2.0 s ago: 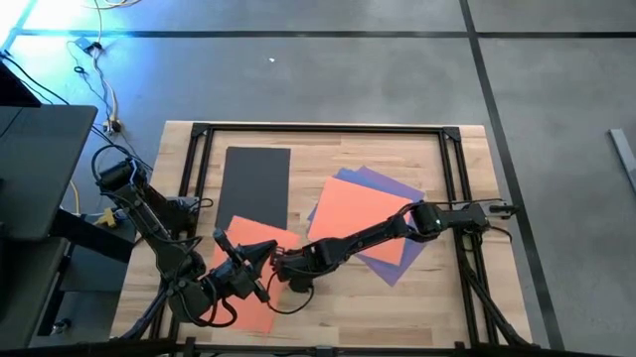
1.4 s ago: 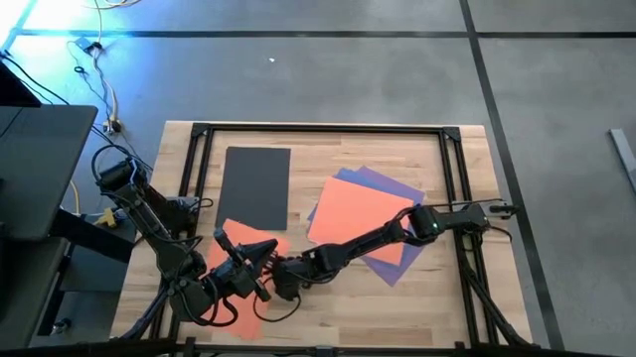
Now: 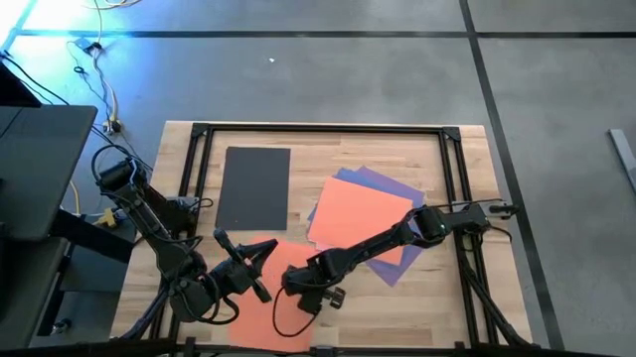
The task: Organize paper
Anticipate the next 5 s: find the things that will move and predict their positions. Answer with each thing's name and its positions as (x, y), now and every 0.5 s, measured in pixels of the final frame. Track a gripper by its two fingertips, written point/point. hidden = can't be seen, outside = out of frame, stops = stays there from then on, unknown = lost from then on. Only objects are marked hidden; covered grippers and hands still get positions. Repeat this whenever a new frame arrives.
robot's left gripper: (276, 241)/(276, 241) (269, 269)/(269, 269) (252, 262)/(252, 262) (242, 245)/(242, 245) (246, 242)/(246, 242) (246, 240)/(246, 240) (244, 241)/(244, 241) (229, 276)/(229, 276) (224, 302)/(224, 302) (232, 307)/(232, 307) (228, 307)/(228, 307)
robot's right gripper: (309, 298)/(309, 298) (315, 291)/(315, 291) (353, 287)/(353, 287) (336, 273)/(336, 273) (328, 272)/(328, 272) (318, 266)/(318, 266) (317, 261)/(317, 261) (321, 283)/(321, 283) (315, 284)/(315, 284) (312, 277)/(312, 277) (317, 297)/(317, 297)

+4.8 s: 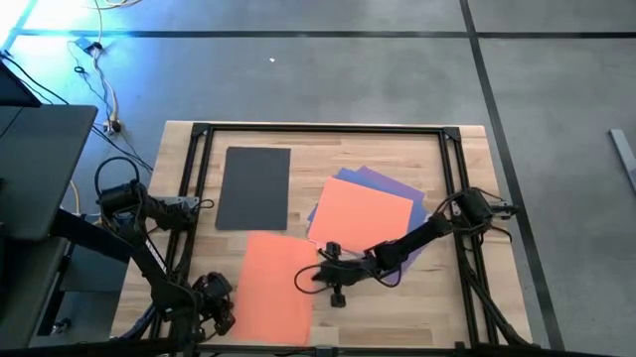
orange paper sheet: (274, 288) (273, 290) (269, 292) (272, 293) (273, 294) (273, 294) (257, 295) (252, 290) (246, 285) (242, 281) (242, 281)
robot's left gripper: (230, 306)/(230, 306) (231, 316)/(231, 316) (228, 323)/(228, 323) (222, 323)/(222, 323) (238, 304)/(238, 304) (273, 291)/(273, 291) (250, 292)/(250, 292) (242, 285)/(242, 285) (244, 282)/(244, 282) (238, 276)/(238, 276) (267, 270)/(267, 270)
robot's right gripper: (311, 280)/(311, 280) (311, 301)/(311, 301) (306, 302)/(306, 302) (311, 301)/(311, 301) (310, 296)/(310, 296) (328, 276)/(328, 276) (331, 276)/(331, 276) (330, 277)/(330, 277) (330, 277)/(330, 277) (328, 279)/(328, 279) (356, 237)/(358, 230)

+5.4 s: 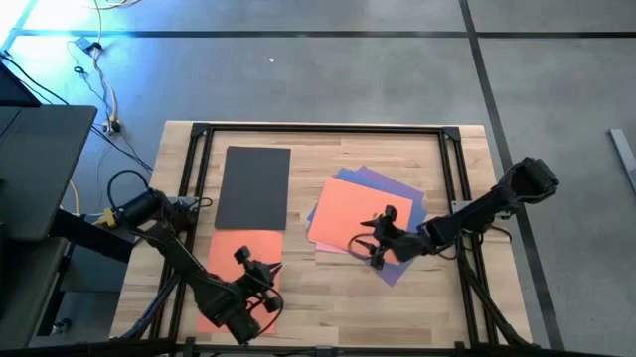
orange paper sheet: (360, 220) (360, 220) (363, 218) (365, 217) (363, 217) (361, 221) (358, 231) (350, 243) (337, 254) (329, 254) (313, 254)
robot's left gripper: (282, 264)/(282, 264) (289, 258)/(289, 258) (288, 259)/(288, 259) (289, 259)/(289, 259) (289, 259)/(289, 259) (289, 260)/(289, 260) (288, 261)/(288, 261) (294, 268)/(294, 275) (308, 264)/(305, 276) (308, 272)/(308, 272) (296, 282)/(296, 282)
robot's right gripper: (355, 239)/(359, 224) (353, 245)/(355, 231) (354, 242)/(354, 241) (354, 243)/(354, 243) (351, 245)/(354, 233) (350, 243)/(352, 236) (351, 245)/(351, 245) (350, 271)/(350, 271) (340, 278)/(340, 278) (338, 276)/(338, 276) (326, 274)/(324, 268)

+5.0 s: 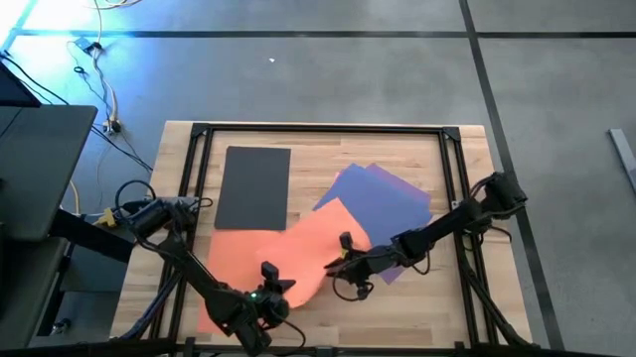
orange paper sheet: (313, 254) (297, 257) (282, 265) (266, 273) (253, 280) (251, 280) (249, 281) (251, 289) (251, 292) (246, 284) (243, 284)
robot's left gripper: (296, 282)/(296, 282) (284, 281)/(284, 281) (265, 295)/(265, 295) (239, 319)/(239, 319) (244, 346)/(244, 346) (252, 331)/(252, 331) (255, 328)/(255, 328) (229, 347)/(230, 351) (231, 325)/(232, 329) (235, 299)/(237, 303) (234, 289)/(235, 292)
robot's right gripper: (326, 274)/(324, 268) (320, 287)/(314, 273) (322, 289)/(317, 276) (321, 295)/(315, 282) (307, 285)/(304, 273) (301, 276)/(297, 266) (285, 283)/(279, 275) (281, 285)/(281, 285) (274, 294)/(274, 294) (267, 277)/(267, 277) (265, 283)/(265, 283)

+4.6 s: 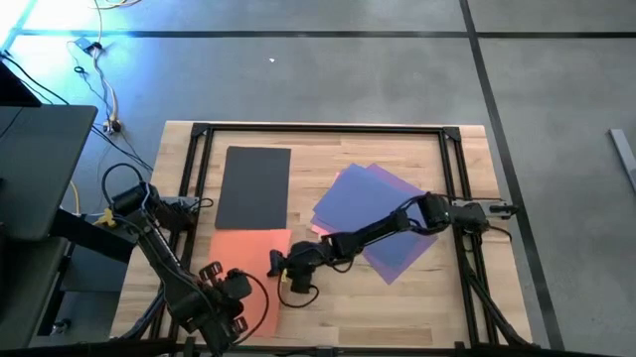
robot's right gripper: (267, 276)/(267, 276) (265, 279)/(265, 279) (265, 272)/(265, 272) (265, 269)/(265, 269) (265, 276)/(265, 276) (262, 272)/(262, 272) (263, 273)/(261, 270) (267, 276)/(261, 270) (266, 275)/(260, 269) (269, 268)/(262, 263) (275, 272)/(269, 265)

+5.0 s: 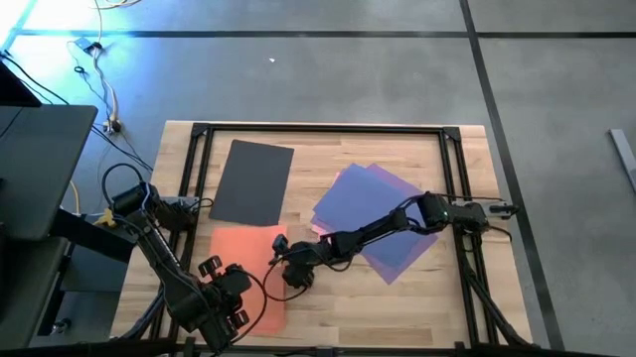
robot's right gripper: (275, 272)/(269, 265) (267, 271)/(263, 264) (267, 272)/(264, 266) (263, 273)/(261, 267) (264, 274)/(260, 265) (264, 280)/(257, 265) (261, 273)/(254, 258) (271, 273)/(262, 260) (275, 278)/(267, 270) (280, 279)/(268, 269) (305, 270)/(296, 260)

